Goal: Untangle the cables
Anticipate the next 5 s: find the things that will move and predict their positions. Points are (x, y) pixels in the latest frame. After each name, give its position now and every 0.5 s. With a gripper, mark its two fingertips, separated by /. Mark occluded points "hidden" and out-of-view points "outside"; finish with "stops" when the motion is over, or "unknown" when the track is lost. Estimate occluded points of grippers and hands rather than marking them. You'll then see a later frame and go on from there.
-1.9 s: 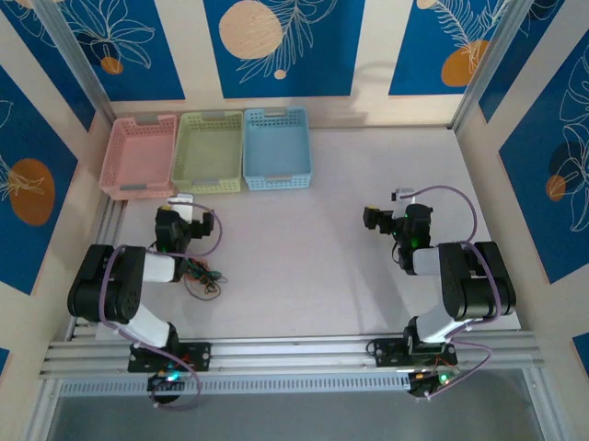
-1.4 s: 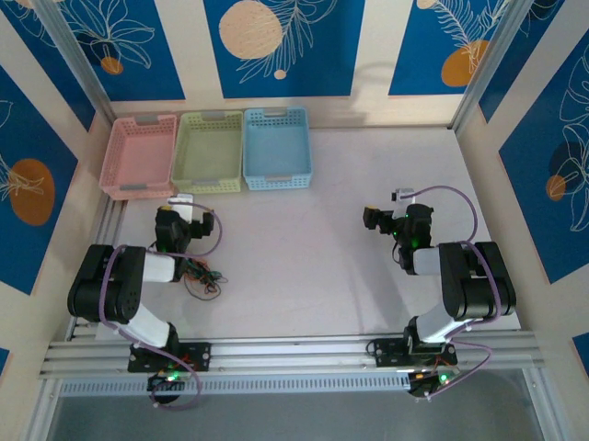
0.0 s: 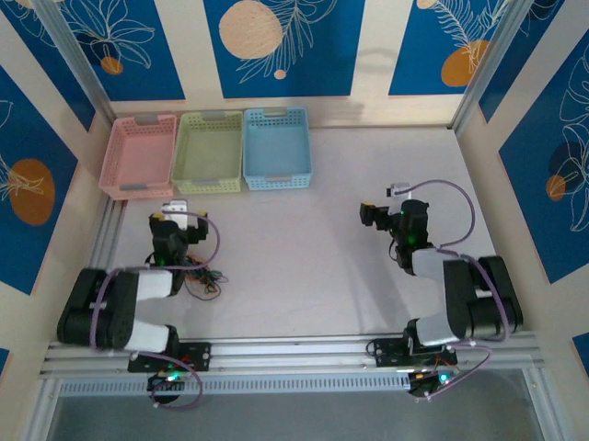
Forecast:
pink basket: (140, 156) (140, 156) (140, 156) (142, 156) (148, 156) (160, 156) (194, 160) (218, 163) (225, 163) stops
green basket: (209, 152) (209, 152) (209, 152) (211, 151) (215, 150) (225, 151) (260, 155) (284, 158) (292, 158) stops
blue basket: (277, 148) (277, 148) (277, 148) (278, 148) (281, 147) (291, 148) (329, 154) (354, 157) (358, 157) stops
robot's left gripper: (166, 212)/(199, 212) (155, 177)/(190, 169) (157, 146)/(181, 134) (164, 149)/(185, 140) (173, 158)/(182, 155) (197, 156)/(198, 155) (247, 161)/(249, 161) (252, 163)/(254, 163) (260, 163)/(263, 162) (248, 155)/(269, 153) (186, 178)/(221, 172)
robot's right gripper: (367, 203)/(397, 200) (351, 193)/(381, 186) (317, 207)/(341, 192) (314, 207)/(338, 191) (314, 205)/(337, 190) (314, 205)/(337, 190) (315, 204)/(338, 190) (317, 203)/(340, 189) (317, 203)/(341, 189) (317, 203)/(341, 189) (345, 196)/(372, 191)

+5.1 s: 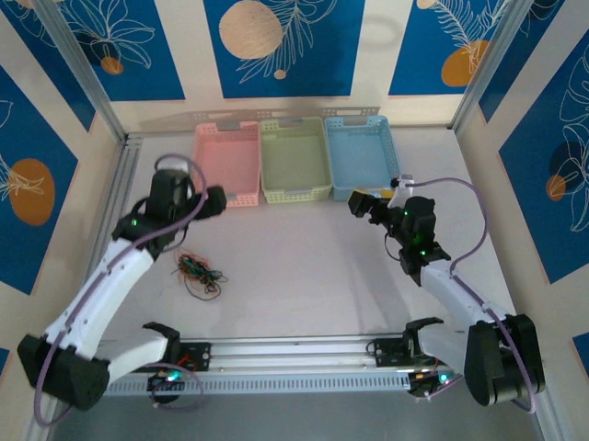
tangled bundle of orange, green and black cables: (199, 273) (199, 273) (199, 273) (218, 268) (272, 263) (301, 260) stops
black cable: (201, 277) (201, 277) (201, 277) (217, 273) (269, 267) (299, 264) stops
robot's left gripper: (182, 200)/(217, 193) (179, 247)/(207, 234) (170, 283)/(200, 263) (203, 272)/(211, 268) (285, 256)/(289, 255) (296, 254)/(316, 255) (268, 260)/(288, 260) (250, 275)/(269, 273) (244, 280)/(262, 278) (258, 279)/(276, 277) (278, 269)/(294, 267)
robot's right gripper: (353, 191)/(380, 192) (356, 194)/(379, 199) (356, 194)/(379, 199) (357, 194)/(380, 200) (359, 194)/(382, 201) (362, 193)/(384, 200) (360, 197)/(381, 204) (326, 206)/(346, 206) (324, 210)/(344, 210) (321, 226)/(340, 225) (309, 234)/(326, 233)

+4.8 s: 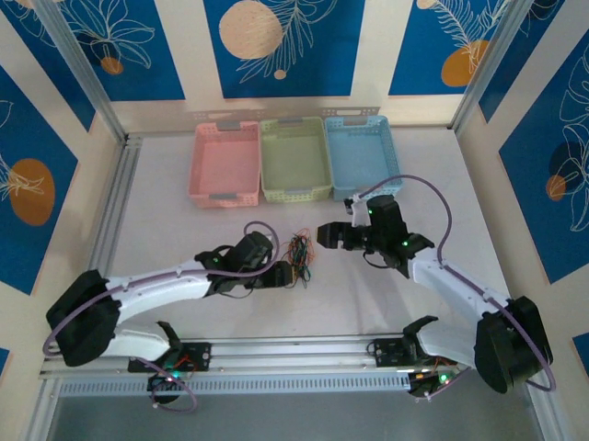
tangled bundle of orange, green and black cables: (297, 258) (297, 258) (297, 258) (300, 258) (301, 258) (301, 259) (301, 259) (301, 259) (301, 259) (305, 250) (307, 244)
black cable: (294, 263) (294, 263) (294, 263) (297, 263) (298, 263) (298, 263) (298, 263) (298, 263) (298, 263) (291, 254) (278, 244)
robot's left gripper: (272, 276)/(289, 274) (280, 266)/(295, 264) (279, 268)/(293, 267) (281, 265)/(294, 264) (278, 263)/(293, 260) (284, 235)/(299, 231) (290, 235)/(301, 232) (295, 235)/(302, 233) (299, 234)/(299, 234) (279, 231)/(280, 231) (213, 227)/(213, 227)
robot's right gripper: (316, 234)/(334, 233) (301, 236)/(318, 235) (307, 242)/(314, 241) (313, 240)/(313, 239) (314, 239)/(314, 239) (313, 238)/(314, 238) (314, 238)/(314, 238) (314, 239)/(315, 239) (314, 240)/(315, 239) (326, 236)/(327, 236) (347, 235)/(347, 235)

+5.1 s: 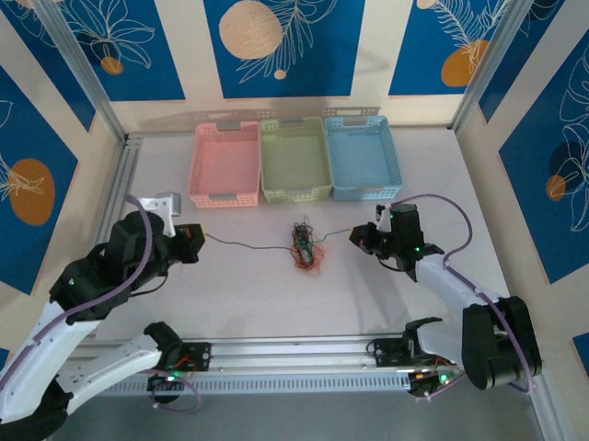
tangled bundle of orange, green and black cables: (306, 246) (304, 254) (300, 258) (284, 264) (290, 256) (301, 228) (315, 232) (316, 240) (318, 250) (329, 255) (335, 256)
black cable: (273, 244) (255, 244) (236, 241) (208, 241) (222, 238) (227, 221) (225, 225) (212, 230) (202, 236) (185, 256) (177, 266)
robot's left gripper: (202, 227)/(203, 227) (151, 226)/(152, 226) (135, 217)/(136, 217) (101, 211)/(103, 210) (144, 215)/(145, 215) (175, 222)/(176, 222) (97, 214)/(98, 214) (67, 216)/(68, 215) (55, 218)/(56, 217) (35, 222)/(36, 221) (141, 216)/(142, 216)
robot's right gripper: (350, 234)/(350, 235) (360, 236)/(361, 236) (368, 236)/(368, 236) (371, 237)/(372, 238) (369, 236)/(369, 236) (374, 188)/(374, 188) (426, 195)/(426, 196) (433, 214)/(434, 214) (433, 220)/(433, 221) (435, 224)/(435, 225) (413, 221)/(413, 221)

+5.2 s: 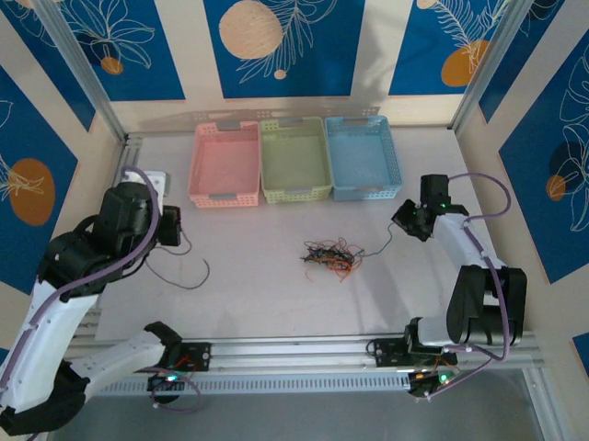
black cable: (179, 265) (214, 265) (222, 272) (224, 280) (234, 278) (260, 265) (263, 268) (261, 270) (254, 272) (246, 271) (243, 271)
robot's left gripper: (171, 210)/(172, 210) (221, 252)/(222, 252) (226, 270)/(226, 270) (231, 269)/(232, 268) (251, 253)/(252, 252) (289, 243)/(289, 243) (247, 269)/(248, 269) (246, 269)/(246, 269) (235, 267)/(235, 267) (214, 270)/(215, 270) (212, 272)/(213, 271)
robot's right gripper: (401, 222)/(402, 222) (382, 229)/(383, 229) (378, 230)/(379, 231) (377, 231)/(377, 231) (377, 230)/(378, 231) (378, 229)/(386, 234) (375, 229)/(387, 236) (369, 211)/(401, 223) (333, 223)/(358, 227) (265, 247)/(280, 243) (260, 258)/(271, 256)

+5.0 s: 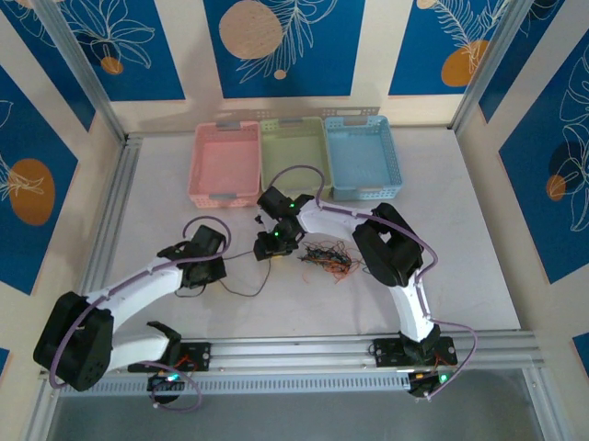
black cable: (243, 271) (243, 271) (263, 243) (281, 182) (286, 163) (289, 146) (289, 146) (293, 152) (296, 157) (295, 165) (301, 164)
robot's left gripper: (212, 272)/(213, 271) (212, 271)/(212, 271) (204, 271)/(223, 265) (200, 261)/(223, 254) (170, 255)/(197, 254) (167, 259)/(196, 258) stops
robot's right gripper: (260, 258)/(271, 256) (266, 258)/(267, 258) (280, 225)/(280, 225) (304, 153)/(305, 153) (308, 134)/(308, 134) (311, 112)/(312, 112) (306, 125)/(307, 125) (319, 134)/(319, 134) (318, 136)/(319, 136) (306, 152)/(320, 155) (334, 171)/(350, 174)

